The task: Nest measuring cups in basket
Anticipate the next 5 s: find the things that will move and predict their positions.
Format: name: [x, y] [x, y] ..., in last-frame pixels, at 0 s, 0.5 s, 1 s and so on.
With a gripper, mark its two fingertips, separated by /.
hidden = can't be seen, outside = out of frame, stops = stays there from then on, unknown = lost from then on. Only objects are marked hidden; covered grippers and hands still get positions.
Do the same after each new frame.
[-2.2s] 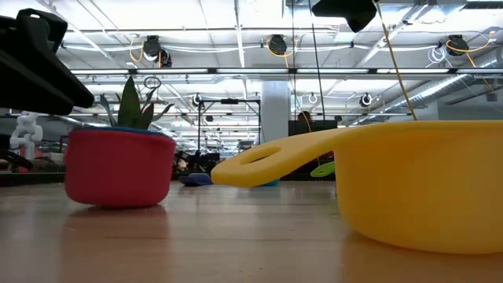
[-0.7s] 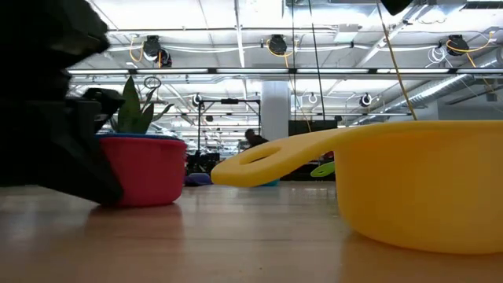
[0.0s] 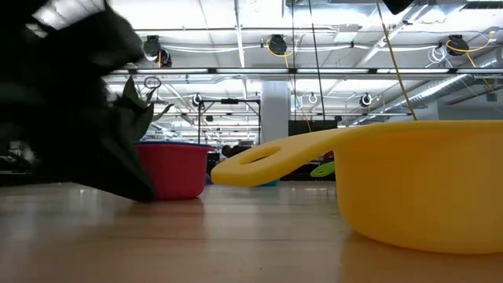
yellow measuring cup: [411, 181] [411, 181] [411, 181] [411, 181] [434, 182] [439, 183] [438, 183] [437, 182] [351, 112] [172, 141] [206, 164]
robot's left gripper: [150, 195]/[149, 196] [52, 17]/[41, 13] outside [316, 107]/[408, 85] [284, 158]/[331, 196] [278, 184]/[313, 239] [281, 186]/[311, 225] [286, 198]/[298, 216] [232, 114]/[232, 117] [203, 135]/[203, 135] [152, 112]/[151, 113]

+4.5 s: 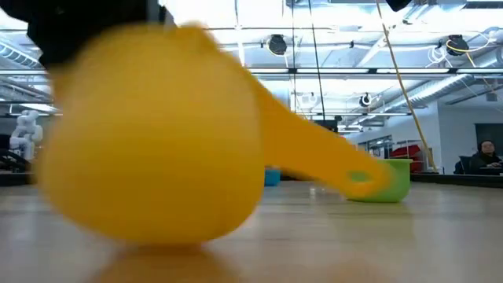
yellow measuring cup: [172, 141] [206, 164] [226, 178] [226, 178] [226, 178] [257, 177] [263, 177] [265, 177] [275, 175] [283, 176] [292, 177]
robot's left gripper: [203, 135]/[203, 135] [152, 112]/[151, 113] outside outside [218, 107]/[201, 106] [197, 112]/[185, 116] [67, 23]/outside [211, 62]/[127, 139] [219, 134]/[194, 202] [205, 117]/[197, 169] [200, 130]/[196, 177]
robot's right gripper: outside outside outside/[347, 14] stops

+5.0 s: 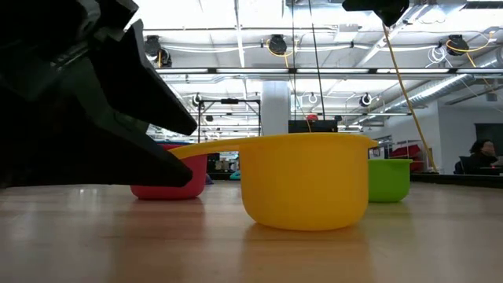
yellow measuring cup: [292, 177] [282, 128] [273, 80] [240, 55] [195, 69] [167, 97] [162, 108] [165, 112] [162, 126] [161, 136] [161, 143]
robot's left gripper: [200, 130]/[196, 177] [206, 145]/[204, 184] [203, 155]/[202, 156] [186, 58]/[186, 58] [148, 80]/[148, 81] [126, 97]/[126, 97] [122, 107]/[121, 108] [126, 111]/[125, 113] [129, 113]/[128, 118] [117, 123]/[113, 133] [95, 121]/[90, 131]

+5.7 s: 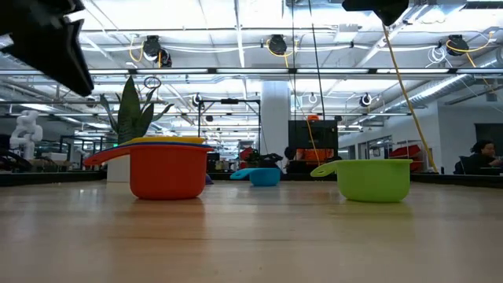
robot's left gripper: [94, 90]/[91, 95] [127, 96]/[102, 111] [132, 135]/[100, 154] [139, 153]/[110, 173] [128, 160]/[109, 171] [124, 161]/[110, 170] [125, 140]/[103, 149] [150, 86]/[140, 85] [183, 62]/[180, 56] [190, 57]/[186, 52] [196, 52]/[191, 47]
robot's right gripper: outside/[348, 14] outside/[349, 13] outside/[349, 13] outside/[349, 13] outside/[349, 13] outside/[349, 13] outside/[346, 13] [338, 5]/[334, 22] [327, 34]/[327, 48] [317, 74]/[322, 86] [327, 150]/[335, 158]

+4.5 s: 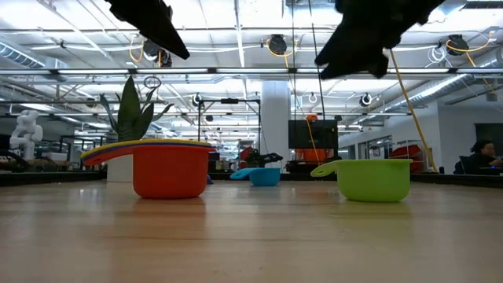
green measuring cup: [369, 179] [369, 179] [369, 179] [369, 179] [374, 177] [384, 175] [391, 178] stops
robot's left gripper: [190, 57]/[186, 52] [196, 52]/[191, 47] [198, 50]/[189, 49] [199, 52]/[191, 51] [208, 43]/[202, 40] [211, 39]/[204, 37] [213, 36]/[207, 34] [238, 26]/[236, 20] [281, 33]/[284, 29] [321, 78]/[326, 84] [319, 83]/[322, 89]
robot's right gripper: [317, 74]/[322, 86] [327, 150]/[335, 158] [322, 154]/[328, 161] [321, 153]/[327, 160] [317, 170]/[324, 177] [299, 159]/[304, 179] [300, 86]/[299, 116] [338, 67]/[332, 94] [399, 74]/[387, 97] [427, 96]/[413, 116] [455, 152]/[456, 168]

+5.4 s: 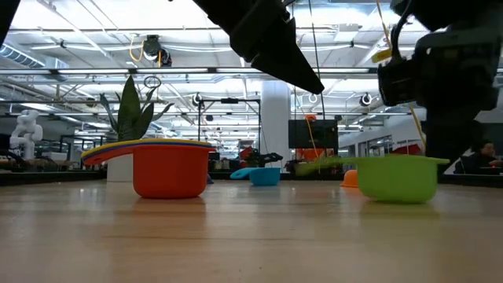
green measuring cup: [389, 176] [359, 175] [353, 178] [353, 178] [353, 178] [353, 178] [355, 176] [361, 175] [365, 178] stops
robot's left gripper: [317, 88]/[321, 93] [316, 88]/[321, 93] [318, 82]/[325, 81] [318, 118]/[341, 117] [327, 138]/[352, 134] [337, 145]/[362, 149] [315, 156]/[334, 163] [313, 154]/[330, 163] [314, 136]/[332, 140] [307, 152]/[328, 162] [306, 165]/[324, 180]
robot's right gripper: [429, 170]/[433, 181] [389, 167]/[394, 177] [385, 154]/[389, 167] [386, 149]/[388, 162] [383, 149]/[386, 162] [382, 149]/[385, 161] [383, 149]/[385, 162] stops

